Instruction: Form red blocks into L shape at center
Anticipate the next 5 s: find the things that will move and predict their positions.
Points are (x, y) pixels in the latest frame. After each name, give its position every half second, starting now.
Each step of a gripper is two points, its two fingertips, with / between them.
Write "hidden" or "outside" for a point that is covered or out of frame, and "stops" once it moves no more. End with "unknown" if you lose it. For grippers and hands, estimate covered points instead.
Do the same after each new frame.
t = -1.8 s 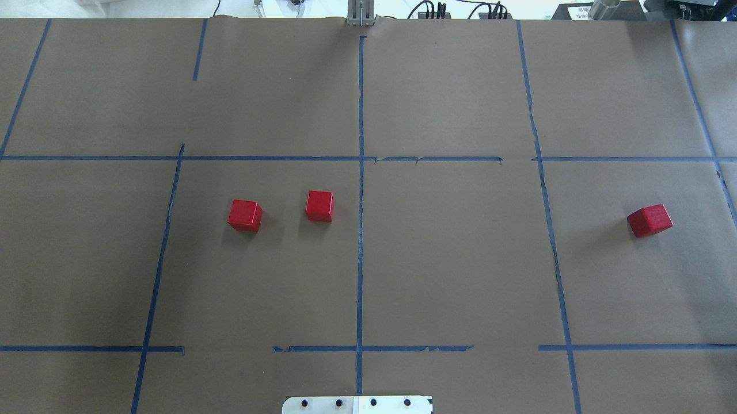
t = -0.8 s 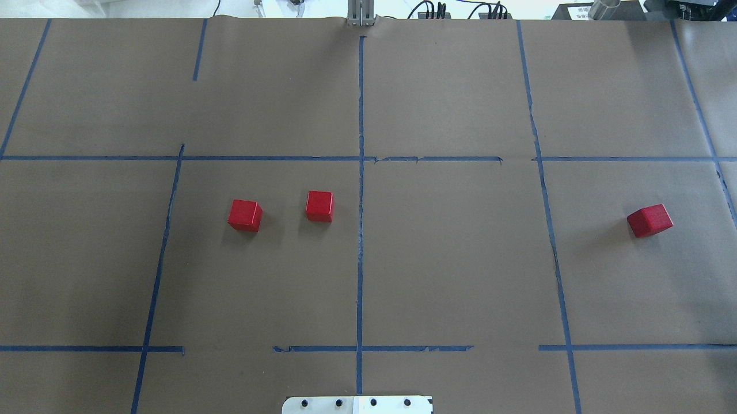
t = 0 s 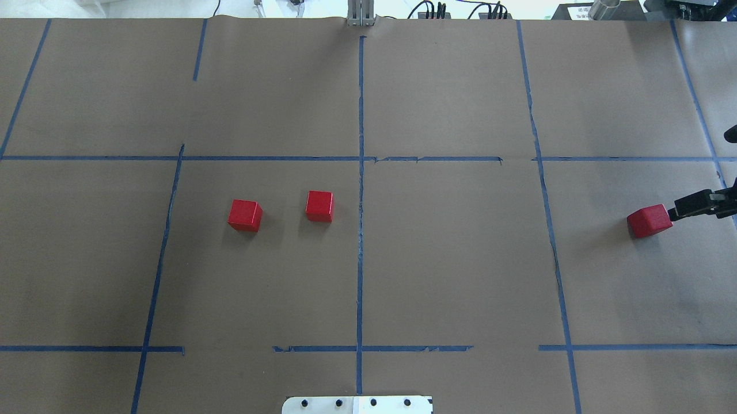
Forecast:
red cube: (649, 221) (649, 221) (649, 221) (648, 221) (647, 222) (628, 209) (474, 239) (436, 252) (398, 265) (359, 278) (360, 279)
robot's right gripper: (687, 215)/(732, 212) (660, 220)/(702, 213) (649, 229)/(688, 218) (646, 229)/(685, 217) (642, 225)/(671, 216) (606, 212)/(628, 205) (489, 234)/(512, 232) (387, 257)/(414, 259) (350, 269)/(376, 272) (352, 276)/(377, 278) (353, 276)/(378, 278)

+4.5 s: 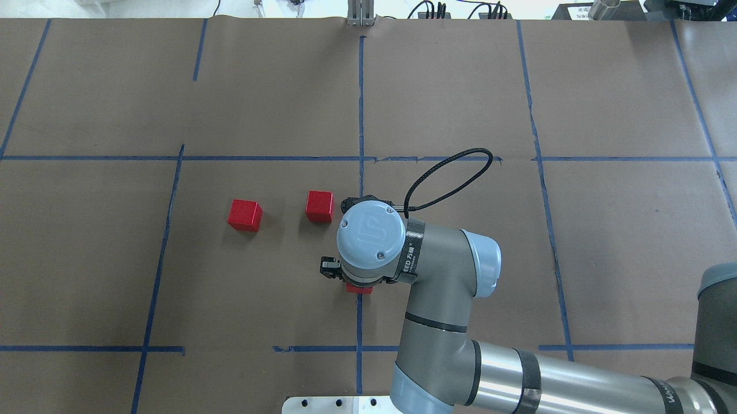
robot's left gripper: outside outside outside outside outside outside outside (15, 185)/(51, 191) (177, 199)/(217, 204) (278, 228)/(322, 232) (302, 225)/(346, 228)
robot's right gripper: (352, 276)/(377, 278) (353, 276)/(378, 278) (353, 277)/(378, 279) (352, 278)/(378, 280) (342, 276)/(384, 278) (339, 266)/(385, 270) (384, 227)/(435, 236) (473, 175)/(526, 185) (558, 167)/(609, 171) (589, 175)/(640, 177) (591, 177)/(642, 180)

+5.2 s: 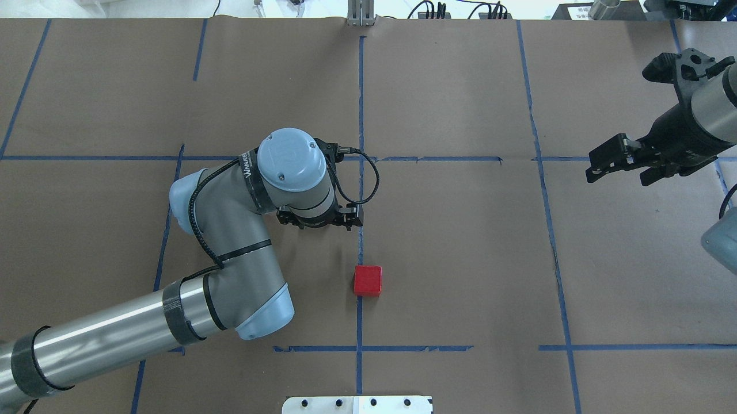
red cube: hidden (320, 206) (320, 206) (320, 205) (326, 201) (341, 199) hidden hidden hidden hidden hidden
robot's left gripper: (306, 222)/(350, 224) (304, 214)/(347, 216) (301, 210)/(343, 211) (305, 207)/(338, 208) (315, 197)/(340, 198) (338, 209)/(363, 208) (354, 233)/(379, 231) (357, 249)/(383, 247) (356, 253)/(382, 251) (357, 256)/(383, 254) (354, 260)/(380, 258)

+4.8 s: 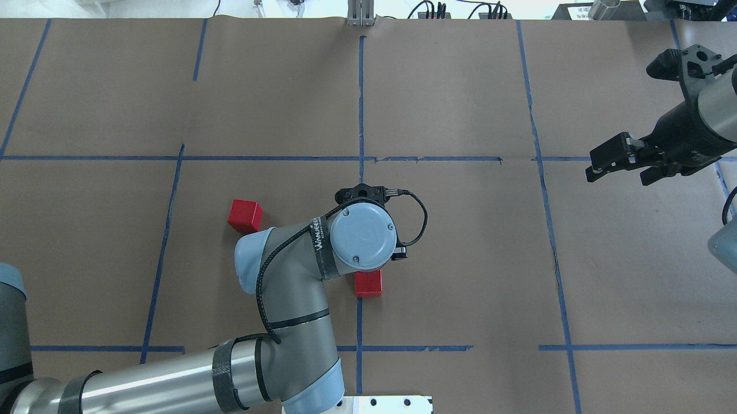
red cube: (244, 215) (244, 215) (244, 215) (244, 215) (244, 215) (244, 215) (244, 215) (244, 215) (246, 216) (251, 215) (275, 229)
robot's left gripper: (356, 259)/(382, 257) (348, 262)/(379, 260) (345, 262)/(391, 259) (306, 229)/(353, 227) (237, 190)/(283, 193) (212, 198)/(255, 202) (216, 204)/(258, 208) (223, 207)/(265, 211) (229, 211)/(267, 215) (241, 211)/(265, 214) (258, 218)/(284, 220)

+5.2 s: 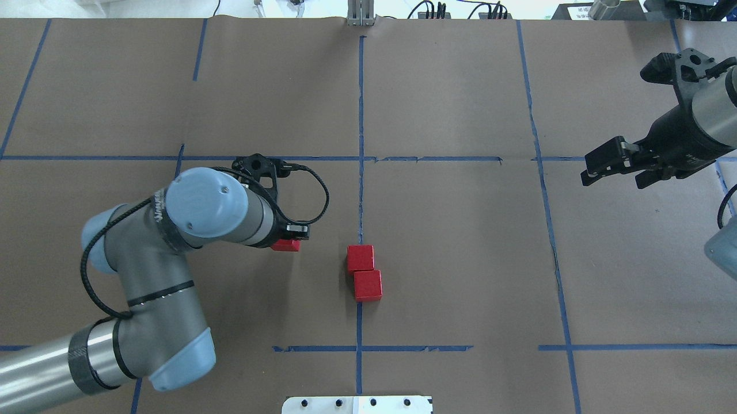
red cube: (286, 237) (312, 262) (316, 255) (314, 247) (319, 247) hidden hidden hidden hidden hidden hidden
robot's left gripper: (273, 232)/(299, 233) (301, 263)/(326, 251) (308, 261)/(322, 238) (308, 259)/(313, 232) (319, 259)/(322, 233) (325, 270)/(328, 244) (334, 269)/(336, 243) (337, 268)/(339, 242) (338, 268)/(340, 242) (339, 269)/(341, 243) (340, 280)/(344, 238)

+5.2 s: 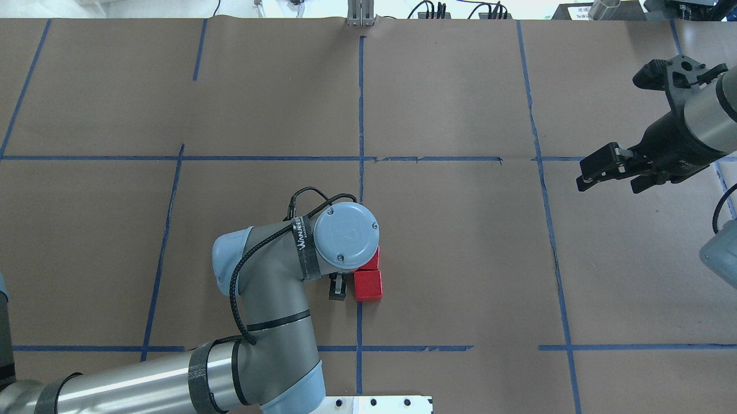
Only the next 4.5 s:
robot's left gripper: (340, 281)/(345, 236) (331, 266)/(341, 220) (276, 253)/(304, 211) (187, 243)/(234, 220) (93, 185)/(147, 184) (5, 129)/(60, 138) outside outside outside outside
robot's right gripper: (581, 186)/(632, 187) (581, 185)/(632, 186) (584, 186)/(636, 187) (604, 184)/(657, 186) (635, 175)/(688, 176) (655, 171)/(707, 171) (684, 155)/outside (716, 161)/outside outside outside

